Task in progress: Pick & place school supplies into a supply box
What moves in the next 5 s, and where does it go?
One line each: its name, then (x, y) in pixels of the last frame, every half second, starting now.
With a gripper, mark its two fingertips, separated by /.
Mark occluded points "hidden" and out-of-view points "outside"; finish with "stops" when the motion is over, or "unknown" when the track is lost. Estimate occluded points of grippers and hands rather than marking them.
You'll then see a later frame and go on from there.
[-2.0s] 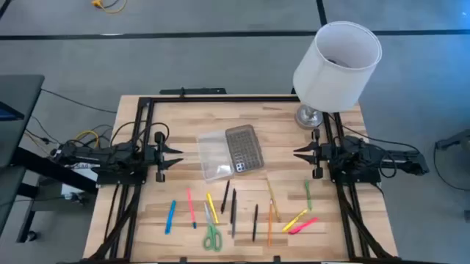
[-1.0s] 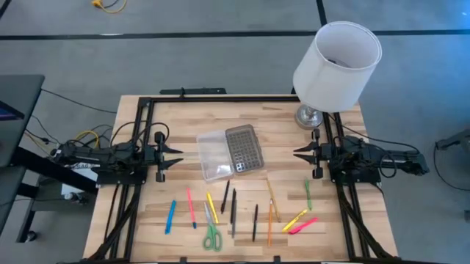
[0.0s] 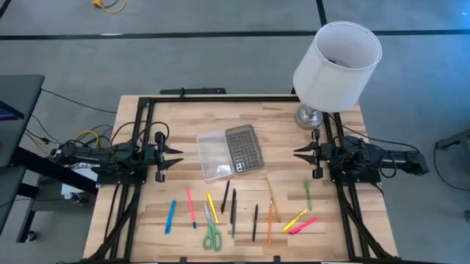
robot's left gripper: (183, 153)/(184, 158) (182, 152)/(182, 157) (175, 145)/(175, 151) (159, 139)/(160, 145) (148, 132)/(149, 140) (154, 130)/(155, 138) (196, 153)/(195, 159) (206, 176)/(206, 182) (197, 200)/(199, 205) (174, 208)/(177, 212) (171, 209)/(176, 215)
robot's right gripper: (293, 155)/(293, 152) (293, 155)/(293, 152) (301, 149)/(301, 146) (316, 141)/(317, 138) (322, 135)/(322, 131) (302, 131)/(302, 128) (272, 137)/(272, 134) (261, 143)/(261, 140) (258, 146)/(258, 143) stops

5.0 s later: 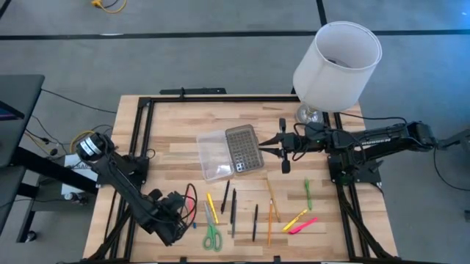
robot's left gripper: (171, 209)/(176, 215) (168, 211)/(174, 218) (169, 212)/(174, 218) (173, 211)/(175, 214) (174, 210)/(176, 212) (175, 204)/(176, 207) (182, 186)/(183, 188) (207, 156)/(209, 158) (213, 151)/(214, 153) (212, 150)/(215, 152) (213, 156)/(216, 164)
robot's right gripper: (258, 149)/(258, 146) (258, 149)/(258, 146) (258, 149)/(258, 146) (258, 149)/(258, 146) (259, 152)/(259, 149) (260, 152)/(259, 149) (260, 152)/(259, 149) (260, 153)/(260, 151) (261, 159)/(261, 156) (261, 158)/(260, 156) (266, 164)/(266, 161)

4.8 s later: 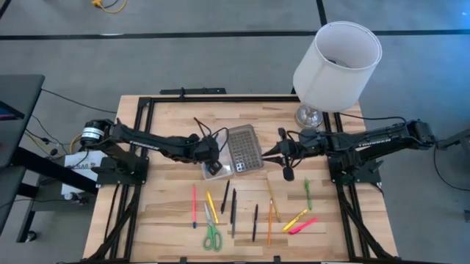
green pen: (308, 194) (308, 194) (308, 194) hidden hidden hidden hidden hidden hidden hidden (276, 175)
robot's left gripper: (211, 151)/(216, 157) (213, 165)/(215, 173) (211, 169)/(213, 178) (211, 170)/(213, 179) (210, 170)/(213, 179) (210, 170)/(212, 179) (210, 170)/(212, 179) (210, 172)/(212, 180) (210, 174)/(212, 183) (209, 176)/(211, 185) (204, 177)/(206, 185)
robot's right gripper: (262, 160)/(262, 157) (272, 170)/(272, 168) (295, 177)/(297, 176) (300, 188)/(302, 186) (308, 196)/(310, 194) (307, 193)/(310, 191) (307, 197)/(313, 194) (307, 195)/(311, 193) (305, 193)/(306, 192) (298, 183)/(298, 182) (278, 175)/(278, 174)

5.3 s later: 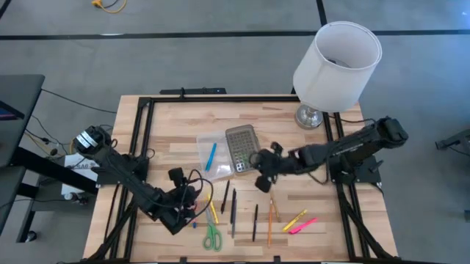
green pen: (254, 167) (228, 153) (216, 160) (216, 165) stops
robot's left gripper: (197, 181)/(200, 189) (192, 185)/(195, 194) (192, 185)/(195, 194) (191, 187)/(194, 196) (193, 194)/(197, 202) (193, 193)/(197, 200) (191, 197)/(196, 204) (191, 200)/(196, 207) (181, 203)/(185, 209) (182, 205)/(183, 206) (184, 202)/(185, 203)
robot's right gripper: (253, 166)/(254, 166) (227, 155)/(227, 155) (217, 157)/(218, 155) (220, 162)/(220, 159) (238, 167)/(238, 164) (263, 165)/(264, 161) (280, 167)/(282, 163) (283, 174)/(285, 171) stops

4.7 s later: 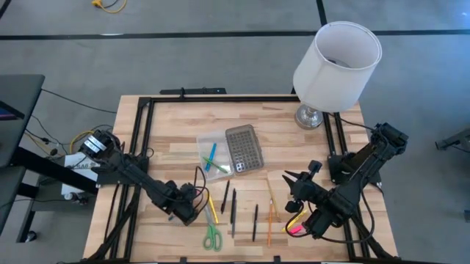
blue highlighter: (211, 157) (211, 157) (211, 157) (211, 157) (211, 157) (211, 157) (211, 157) (210, 157) (205, 158) (200, 158) (199, 158)
pink pencil with blue eraser: (186, 205) (186, 205) (185, 203) (187, 203) (194, 208) (203, 200) (212, 175) (219, 155) (215, 156) stops
clear supply box with gray lid: (230, 153) (230, 153) (230, 153) (230, 153) (230, 153) (230, 153) (230, 153) (229, 153) (225, 154) (219, 155) (219, 155)
robot's left gripper: (183, 203)/(184, 204) (186, 200)/(186, 201) (189, 197)/(189, 198) (187, 201)/(187, 201) (191, 210)/(191, 210) (207, 200)/(207, 200) (216, 164)/(216, 165) (217, 148)/(217, 148) (212, 153)/(213, 154) (196, 151)/(198, 152) (202, 153)/(204, 154)

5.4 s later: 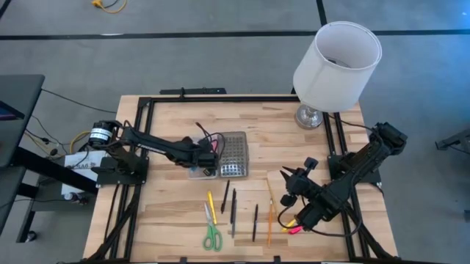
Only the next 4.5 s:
blue highlighter: (198, 157) (198, 157) (198, 157) (198, 157) (198, 157) (198, 157) (199, 157) (215, 158) (225, 156) (232, 153)
green pen: hidden hidden (201, 164) (201, 164) (201, 164) (201, 164) (202, 163) (220, 162) (232, 159) (240, 156)
pink pencil with blue eraser: (214, 156) (214, 157) (214, 157) (214, 157) (214, 157) (214, 157) (216, 156) (230, 151) (238, 147) (243, 143)
clear supply box with gray lid: (218, 155) (218, 155) (218, 155) (218, 155) (218, 155) (218, 155) (219, 154) (233, 150) (241, 146) (246, 142)
robot's left gripper: (203, 153)/(205, 155) (206, 170)/(207, 172) (198, 209)/(198, 211) (197, 218)/(197, 221) (196, 215)/(196, 217) (180, 176)/(181, 177) (185, 170)/(185, 170) (211, 172)/(211, 172) (227, 168)/(227, 168) (237, 170)/(237, 170)
robot's right gripper: (281, 170)/(283, 167) (278, 176)/(279, 173) (273, 190)/(274, 187) (290, 218)/(290, 215) stops

